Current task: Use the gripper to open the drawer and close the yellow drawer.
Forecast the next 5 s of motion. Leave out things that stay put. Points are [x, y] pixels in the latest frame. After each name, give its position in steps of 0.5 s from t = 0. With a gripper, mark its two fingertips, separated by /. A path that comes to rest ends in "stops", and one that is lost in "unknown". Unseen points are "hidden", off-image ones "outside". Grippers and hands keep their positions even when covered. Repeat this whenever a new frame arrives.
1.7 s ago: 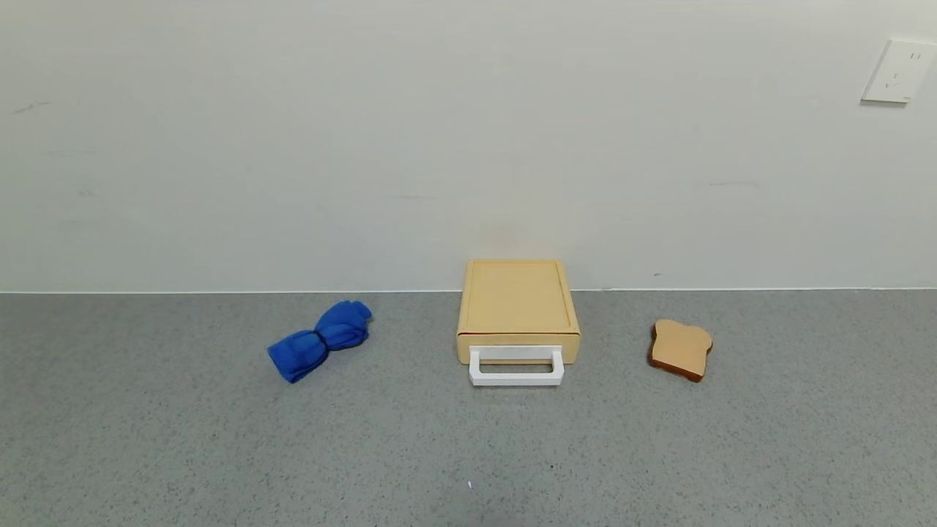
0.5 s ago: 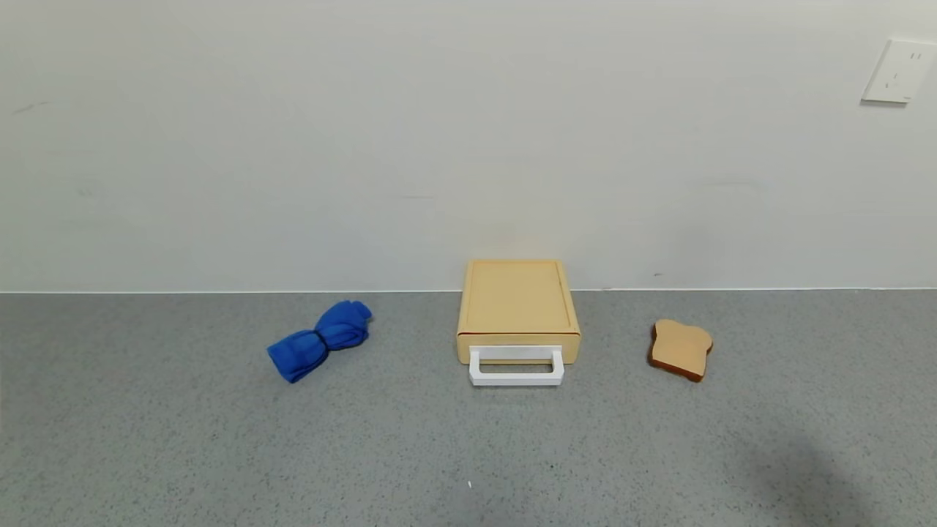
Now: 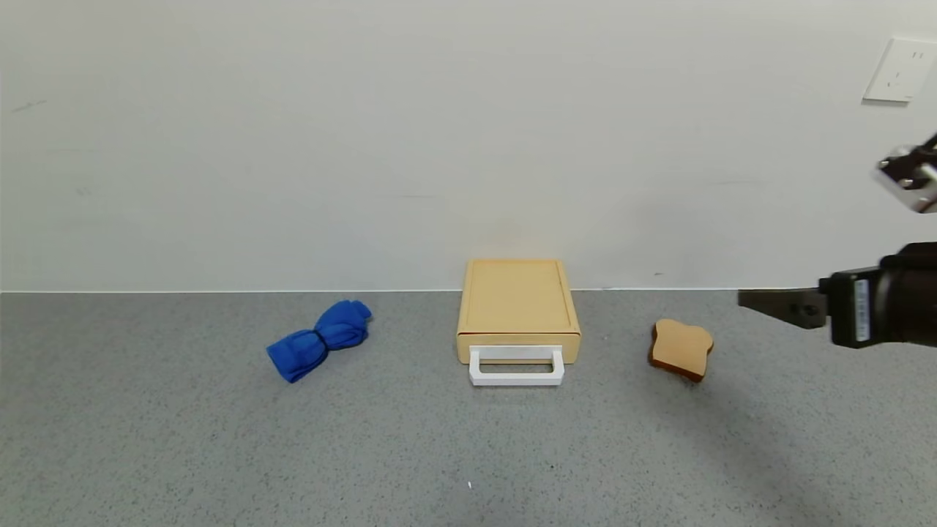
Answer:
yellow drawer with white handle: [518, 318] [518, 318] [518, 318] [518, 318] [518, 318] [518, 318] [518, 318] [518, 318] [518, 321] [519, 334] [520, 347]
robot's right gripper: [737, 300]/[815, 288] [586, 325]/[652, 309] [540, 350]/[587, 336] [547, 350]/[550, 349] [519, 360]/[522, 359] [513, 361]/[516, 360] [519, 360]/[522, 359] [526, 364]/[529, 364] [536, 376]/[539, 375] [544, 398]/[547, 397] [548, 414]/[552, 413]

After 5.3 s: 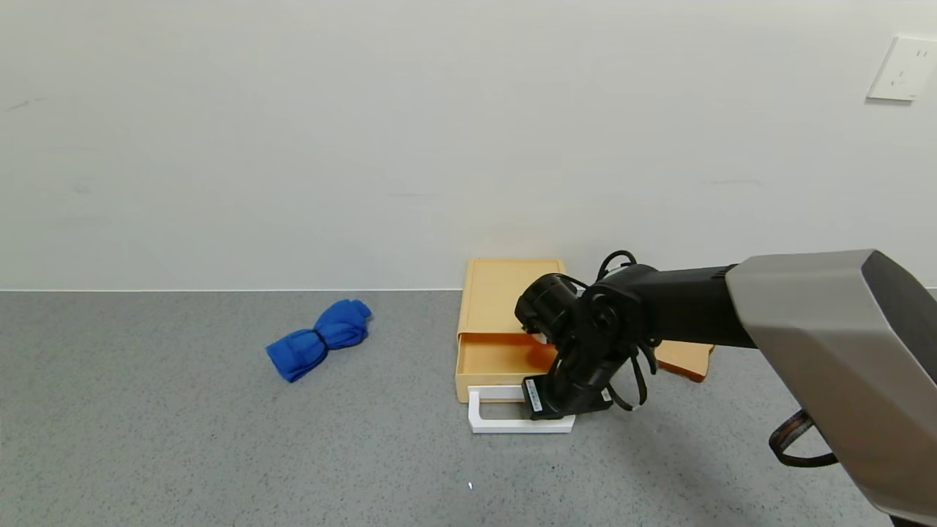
yellow drawer with white handle: [521, 351] [523, 367] [526, 384] [529, 404] stops
robot's right gripper: [552, 424]/[556, 423] [562, 451]/[566, 450] [566, 469]/[570, 468] [568, 485]/[572, 484] [563, 472]/[567, 472] [580, 429]/[585, 428] [659, 354]/[663, 354] [701, 325]/[704, 326] [713, 338]/[716, 339] [706, 344]/[709, 344] [676, 357]/[680, 357]

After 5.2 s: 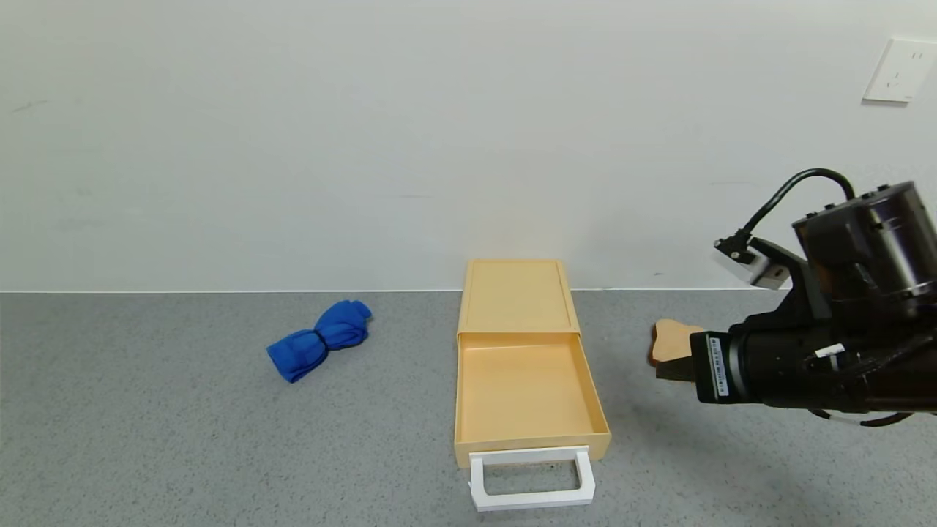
yellow drawer with white handle: [529, 404] [529, 404] [529, 404] [528, 403] [527, 402] [526, 400] [522, 393] [517, 384] [518, 369] [518, 353] [518, 337]
robot's right gripper: [660, 373]/[664, 373] [594, 425]/[598, 424] [544, 460]/[548, 459] [512, 470]/[516, 469] [507, 468]/[511, 467] [503, 461]/[507, 460] [502, 450]/[506, 449] [505, 434]/[509, 433] [508, 416]/[511, 415] [510, 390]/[513, 390] [509, 371]/[513, 371]

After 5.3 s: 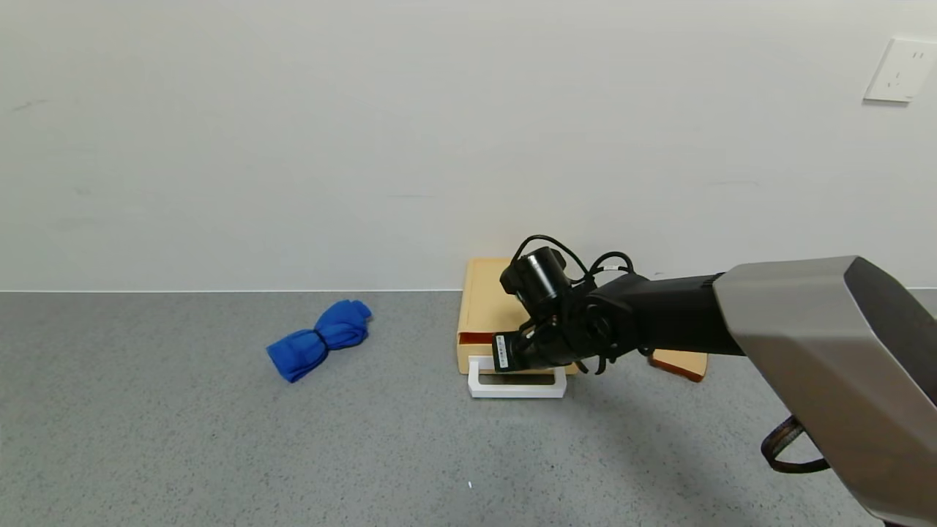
robot's right gripper: [512, 358]/[516, 358] [511, 348]/[514, 348] [511, 348]/[514, 348] [512, 345]/[516, 344] [541, 336]/[544, 335] [603, 354]/[612, 350] [625, 366]/[665, 345] [687, 381]/[740, 354] [794, 376]/[856, 351] outside outside

